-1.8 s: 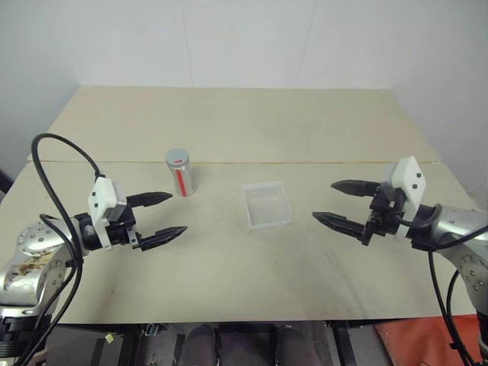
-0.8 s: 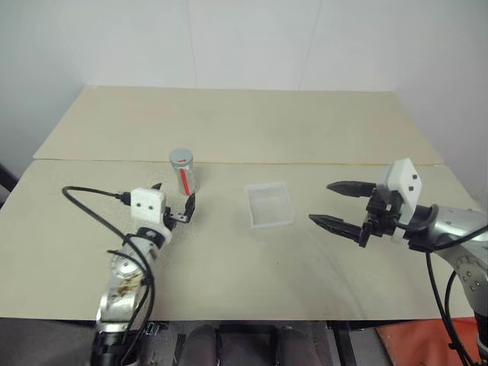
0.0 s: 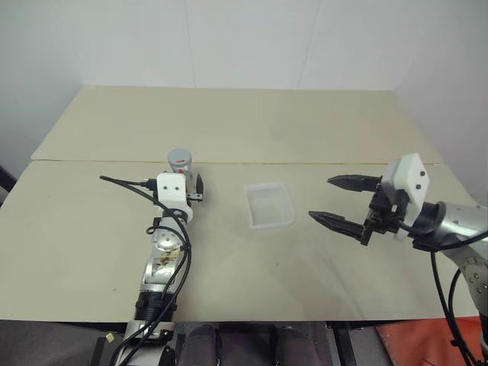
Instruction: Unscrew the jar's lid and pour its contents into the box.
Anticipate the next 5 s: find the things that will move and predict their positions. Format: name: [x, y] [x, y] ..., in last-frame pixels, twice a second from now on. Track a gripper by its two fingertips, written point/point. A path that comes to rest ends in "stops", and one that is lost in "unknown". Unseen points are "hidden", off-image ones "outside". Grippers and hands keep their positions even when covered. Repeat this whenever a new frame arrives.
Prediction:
silver jar with red stripe: [182, 175] [182, 175] [187, 173] [197, 172] [207, 170] [215, 175] [217, 177] [216, 183] [211, 181] stops
grey lid with red mark: [179, 158] [179, 158] [185, 156] [194, 151] [204, 146] [211, 153] [214, 154] [213, 160] [208, 158] stops
left gripper: [165, 172]/[199, 173] [169, 165]/[204, 166] [176, 165]/[196, 165] [195, 162]/[209, 172] [214, 159]/[221, 178] [221, 165]/[228, 185] [223, 167]/[230, 187] [223, 174]/[229, 195] [219, 171]/[224, 191] [214, 168]/[220, 187] [217, 166]/[223, 185]
right gripper: [327, 180]/[308, 213] [326, 180]/[308, 213] [326, 179]/[307, 213] [282, 147]/[263, 183] [238, 114]/[220, 154] [221, 124]/[203, 156] [213, 133]/[198, 160] [205, 141]/[196, 168] [216, 132]/[202, 163] [226, 122]/[207, 158] [209, 128]/[184, 158]

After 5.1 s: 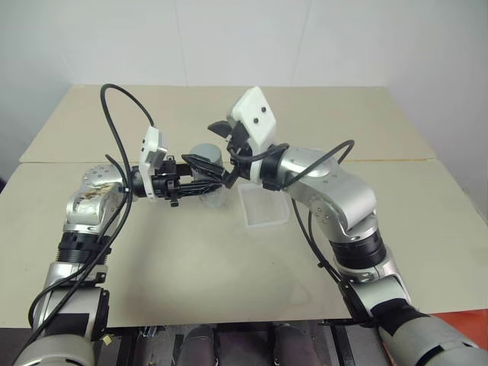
silver jar with red stripe: [209, 178] [209, 179] [203, 179] [198, 179] [203, 180] [207, 180] [207, 181] [205, 181] [202, 181] stops
grey lid with red mark: [206, 156] [206, 157] [200, 156] [194, 157] [199, 158] [204, 158] [204, 158] [202, 159] [199, 159] stops
left gripper: [217, 166]/[223, 185] [217, 167]/[223, 185] [211, 166]/[217, 185] [206, 168]/[212, 187] [211, 169]/[216, 189] [215, 170]/[220, 190] [215, 171]/[220, 190] [214, 171]/[219, 190] [211, 171]/[216, 190] [209, 171]/[214, 191] [208, 173]/[213, 194]
right gripper: [207, 127]/[181, 156] [207, 130]/[181, 159] [219, 135]/[196, 165] [244, 130]/[223, 158] [223, 126]/[203, 155] [196, 129]/[177, 160] [196, 133]/[178, 165] [201, 136]/[183, 168] [214, 139]/[197, 171] [227, 138]/[210, 170] [237, 136]/[221, 168]

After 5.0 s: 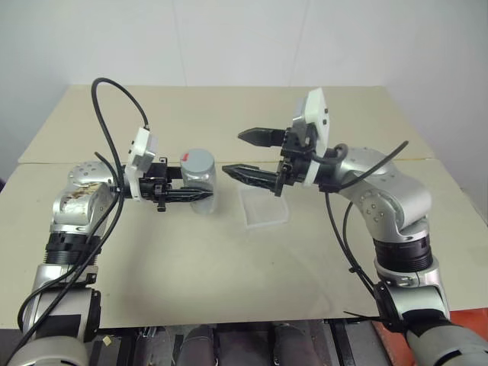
silver jar with red stripe: [200, 183] [202, 182] [202, 182] [201, 182] [204, 188] [196, 185] [197, 174] [212, 150] [238, 131] [253, 146] [268, 162]
grey lid with red mark: [197, 162] [200, 160] [200, 160] [198, 159] [201, 165] [267, 155] [314, 181] [329, 201] stops
left gripper: [208, 173]/[213, 194] [210, 172]/[217, 191] [210, 172]/[217, 191] [210, 172]/[215, 191] [213, 178]/[217, 199] [205, 175]/[210, 195] [205, 164]/[211, 183] [217, 139]/[226, 158] [242, 116]/[247, 140] [260, 135]/[265, 151] [277, 155]/[282, 162]
right gripper: [237, 136]/[221, 168] [203, 134]/[184, 167] [200, 139]/[180, 168] [192, 145]/[178, 168] [191, 149]/[184, 176] [264, 142]/[250, 162] [315, 169]/[301, 178] [333, 181]/[315, 191] [338, 171]/[315, 188] stops

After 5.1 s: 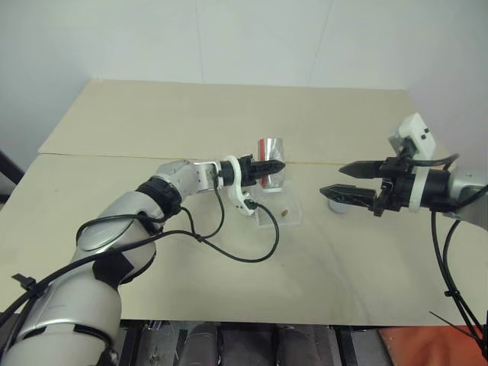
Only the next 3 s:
silver jar with red stripe: [271, 165] [252, 150] [212, 161] [209, 173] [205, 179] stops
left gripper: [281, 159]/[286, 165] [261, 137]/[264, 154] [207, 153]/[224, 165] [202, 164]/[224, 176] [192, 178]/[217, 193] [163, 178]/[176, 212] [150, 168]/[156, 210]
right gripper: [339, 170]/[319, 190] [330, 170]/[312, 189] [327, 167]/[310, 191] [328, 165]/[310, 190] [326, 166]/[308, 191] [325, 177]/[309, 204] [328, 182]/[311, 211]

